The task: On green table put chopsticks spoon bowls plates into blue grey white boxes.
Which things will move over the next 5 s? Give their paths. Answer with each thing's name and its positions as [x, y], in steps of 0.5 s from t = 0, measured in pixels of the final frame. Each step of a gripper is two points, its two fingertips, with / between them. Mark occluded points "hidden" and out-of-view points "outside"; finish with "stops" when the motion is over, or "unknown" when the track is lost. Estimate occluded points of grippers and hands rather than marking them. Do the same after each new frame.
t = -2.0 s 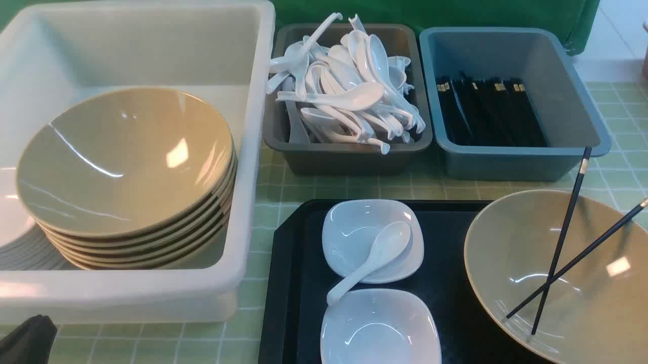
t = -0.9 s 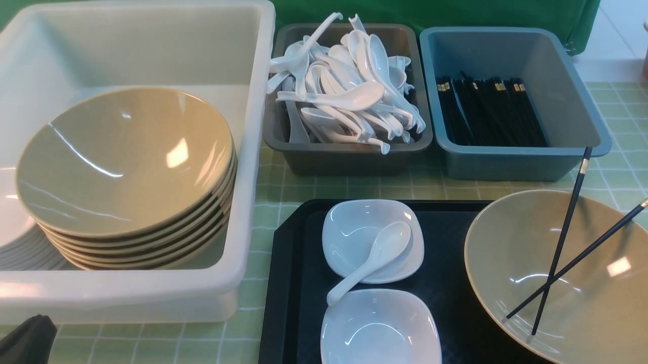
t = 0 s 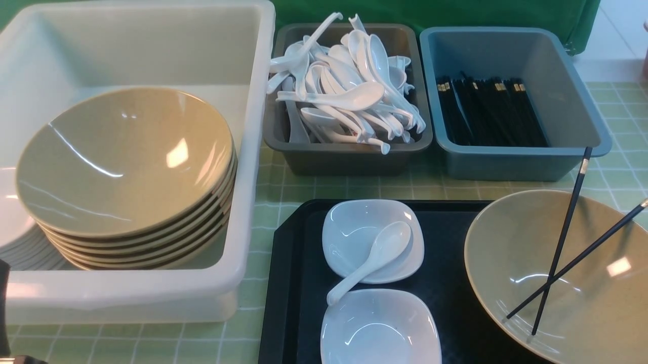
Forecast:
robot's left gripper: outside outside outside [143, 174]/[144, 174] [176, 193]/[176, 193] [179, 199]/[179, 199] stops
robot's right gripper: outside outside outside [646, 179]/outside [609, 205]/[629, 203] [602, 210]/[623, 208] stops

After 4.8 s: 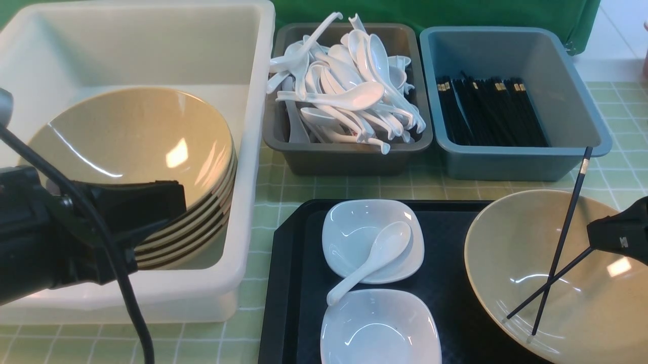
black chopstick: [561, 241] [561, 241] [561, 241] [561, 241] [561, 241] [586, 243] [580, 135] [508, 67] [488, 105] [479, 105] [479, 105]
black chopstick: [578, 259] [578, 259] [578, 259] [578, 259] [578, 259] [588, 252] [582, 155] [506, 79] [496, 114] [485, 114] [485, 114]
robot's left gripper: [179, 199]/[179, 199] [179, 199]/[179, 199] [182, 200]/[182, 200] [214, 225]/[214, 225] [214, 225]/[214, 225] [214, 225]/[214, 225] [214, 225]/[214, 225] [214, 223]/[214, 223] [213, 216]/[213, 216] [219, 197]/[228, 200] [274, 264]/[318, 292]
robot's right gripper: [602, 209]/[623, 207] [605, 192]/[626, 191] [611, 163]/[632, 163] [580, 224]/[615, 239] [560, 214]/[604, 234] [582, 218]/[585, 219] [577, 113]/[580, 115] [518, 26]/[521, 28] [503, 76]/[513, 83] outside/[603, 2] [551, 10]/[596, 6]

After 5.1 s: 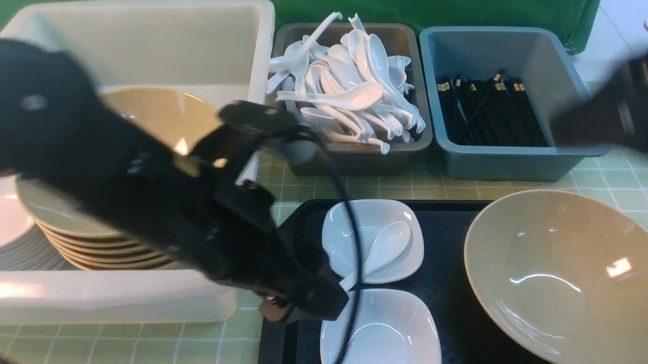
white soup spoon: [372, 261] [372, 261] [370, 259] [390, 220] [386, 166] [353, 109] [321, 63] [314, 62] [311, 58] stops
large beige bowl: [573, 279] [573, 279] [573, 279] [573, 279] [573, 279] [573, 279] [573, 279] [573, 279] [573, 279] [575, 301] [559, 196]
small white square dish: [381, 338] [381, 338] [377, 335] [380, 322] [382, 325] stops
robot's left gripper: [287, 270]/[330, 307] [328, 253]/[359, 285] [326, 284]/[346, 304] [351, 265]/[353, 268] [362, 217]/[365, 219] [312, 68]/[315, 68] [312, 83]/[338, 81] [341, 77]/[389, 81] [445, 239]/[489, 259] [503, 259]/[504, 259] [488, 136]/[490, 137]
robot's right gripper: [560, 92]/[603, 81] [626, 261]/outside [627, 260]/outside [627, 260]/outside [627, 255]/outside [626, 250]/outside [626, 252]/outside outside outside outside outside

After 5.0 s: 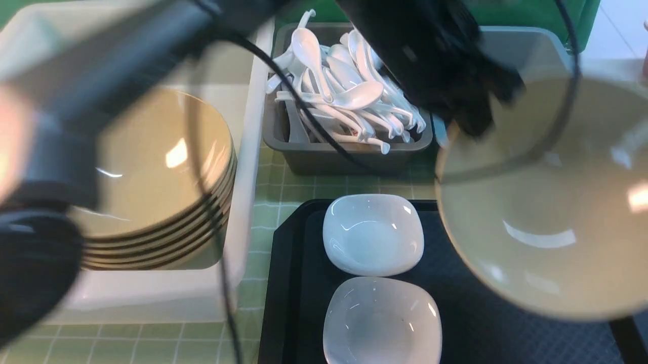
large beige bowl: [559, 196] [335, 167] [111, 139] [116, 150] stops
small white square dish: [383, 327] [383, 327] [383, 327] [383, 327] [383, 327] [383, 327] [383, 327] [382, 320] [380, 309] [278, 278] [152, 241]
robot's left gripper: [488, 136]/[490, 137] [159, 55]/[161, 55] [22, 151]/[23, 150] [20, 167]/[32, 158] outside/[15, 88] [232, 156]/[289, 152] [349, 308]/[398, 323] [334, 304]/[372, 324] [348, 299]/[350, 299] [124, 112]/[126, 112] outside
robot's right gripper: outside [523, 133]/[524, 131] [353, 220]/[355, 216] [356, 221]/[359, 215] [407, 226]/[412, 219] [548, 157]/[556, 148] [543, 193]/[552, 183] [541, 187]/[551, 176] [538, 180]/[549, 168] [444, 154]/[452, 139] [220, 204]/[221, 201]

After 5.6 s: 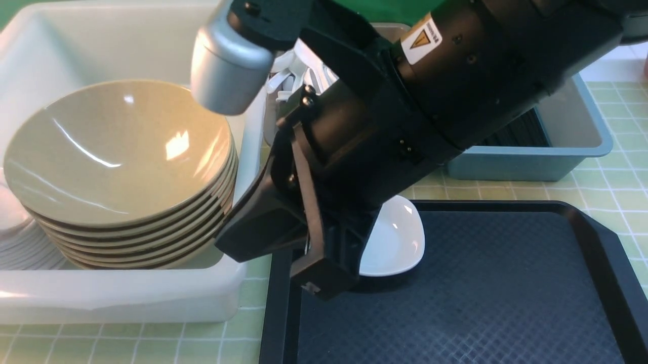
small white square dish: [374, 235] [374, 235] [374, 235] [374, 235] [374, 235] [382, 243] [302, 208] [86, 99] [0, 192] stops
robot's left gripper: outside outside [189, 162]/[243, 154] [331, 240]/[380, 242] [323, 236]/[365, 244] [351, 250]/[360, 250] [354, 195]/[355, 195] [10, 94]/[12, 94] outside outside outside
robot's right gripper: [219, 201]/[220, 199] [284, 164]/[286, 162] [448, 181]/[452, 177] [553, 186]/[557, 179] [564, 212]/[570, 203] [561, 219]/[568, 209] [558, 214]/[566, 202] [354, 180]/[356, 174] [154, 266]/[155, 263] [153, 268]/[155, 263] [203, 212]/[206, 207]

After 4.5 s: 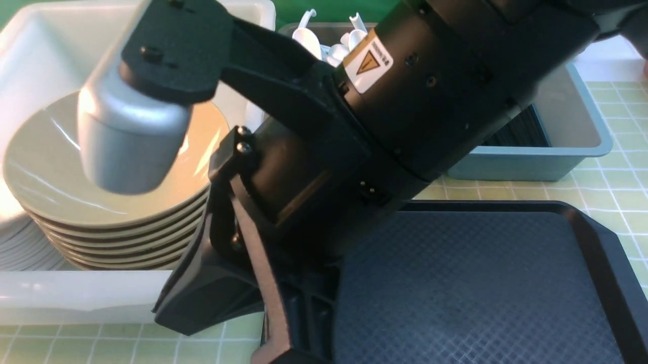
robot's left gripper: outside outside [46, 149]/[109, 141] outside outside outside [7, 279]/[7, 279] [25, 324]/[25, 324] stops
robot's right gripper: [153, 268]/[155, 263] [203, 212]/[206, 207] [402, 142]/[407, 138] outside outside outside outside outside outside outside outside

